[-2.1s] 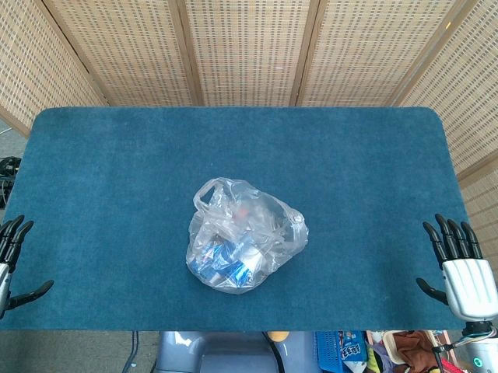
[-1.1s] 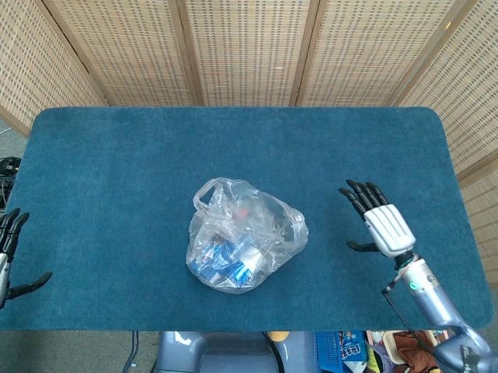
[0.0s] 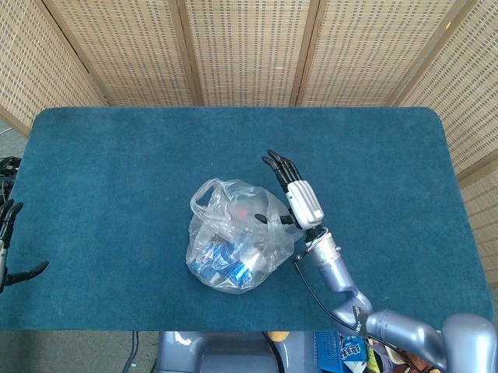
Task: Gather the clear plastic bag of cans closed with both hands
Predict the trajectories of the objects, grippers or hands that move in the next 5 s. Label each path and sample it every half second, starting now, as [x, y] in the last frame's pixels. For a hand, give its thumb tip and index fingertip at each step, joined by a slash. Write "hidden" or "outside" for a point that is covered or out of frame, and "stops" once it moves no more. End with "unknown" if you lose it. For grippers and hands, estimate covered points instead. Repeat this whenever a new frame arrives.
left robot hand: [47, 263]/[23, 204] [53, 264]/[31, 204] [87, 260]/[72, 200] [124, 246]/[129, 192] [163, 225]/[177, 194] [196, 224]/[196, 192] [209, 229]/[204, 195] [225, 227]/[225, 193] [224, 223]/[239, 189] [223, 219]/[234, 175] [228, 213]/[240, 173]
right robot hand: [256, 215]/[262, 158] [260, 198]/[267, 150] [280, 191]/[271, 155] [282, 196]/[270, 161] [287, 195]/[274, 160] [289, 194]/[276, 161] [292, 194]/[280, 161] [297, 196]/[284, 162] [303, 194]/[290, 159] [303, 195]/[290, 161] [303, 198]/[290, 164]

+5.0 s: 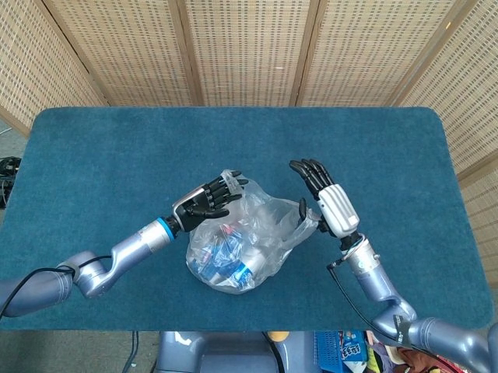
left robot hand: [229, 212]/[240, 173] [223, 224]/[232, 177] [211, 236]/[222, 186] [195, 252]/[215, 200] [178, 270]/[208, 216] [171, 277]/[201, 219] [195, 268]/[219, 207] [214, 259]/[237, 200] [227, 238]/[253, 193] [246, 228]/[266, 189] [230, 221]/[231, 210]

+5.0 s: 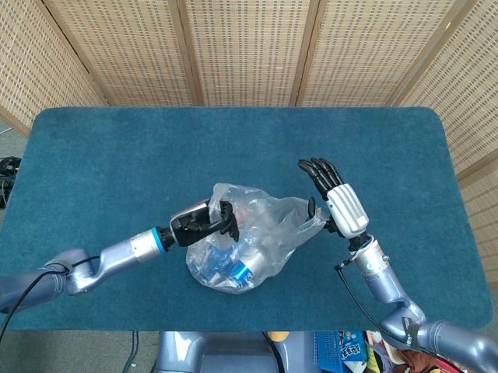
clear plastic bag of cans: [245, 237] [244, 237] [243, 237] [239, 237] [236, 235] [234, 236] [232, 238] [232, 240] [232, 243] stops
left robot hand: [230, 221]/[231, 210] [205, 246]/[237, 199] [214, 250]/[247, 202] [209, 255]/[246, 200] [206, 265]/[245, 204] [214, 276]/[245, 215] [223, 283]/[240, 223] [229, 285]/[242, 224] [237, 288]/[251, 227] [246, 292]/[263, 228] [253, 285]/[271, 220]
right robot hand: [312, 197]/[298, 164] [309, 199]/[295, 166] [299, 199]/[282, 165] [274, 197]/[251, 162] [257, 193]/[233, 156] [246, 194]/[220, 156] [238, 195]/[211, 159] [234, 201]/[205, 166] [229, 208]/[198, 175] [223, 210]/[188, 179] [221, 211]/[183, 179]

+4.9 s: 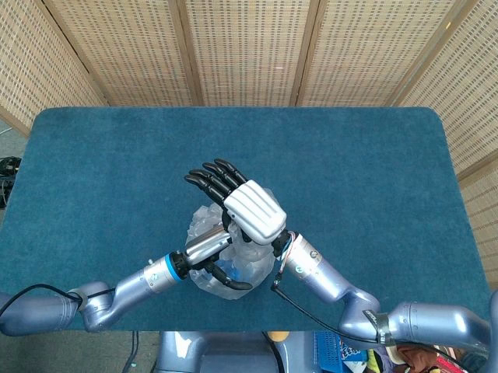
clear plastic bag of cans: [232, 245] [233, 244] [233, 244] [233, 244] [233, 244] [233, 245] [233, 244] [236, 241] [235, 240] [233, 237] [228, 233]
left robot hand: [252, 287]/[270, 221] [257, 283]/[278, 219] [266, 284]/[288, 218] [276, 278]/[297, 213] [281, 270]/[301, 206] [280, 264]/[300, 200] [272, 260]/[286, 197] [268, 260]/[285, 190] [260, 259]/[283, 190] [248, 239]/[277, 181] [240, 206]/[240, 180]
right robot hand: [226, 210]/[184, 178] [213, 212]/[180, 180] [212, 211]/[179, 179] [218, 212]/[180, 179] [237, 217]/[185, 181] [255, 227]/[199, 183] [251, 248]/[226, 183] [292, 240]/[273, 180] [337, 224]/[333, 165] [371, 232]/[375, 176] [376, 240]/[385, 185]

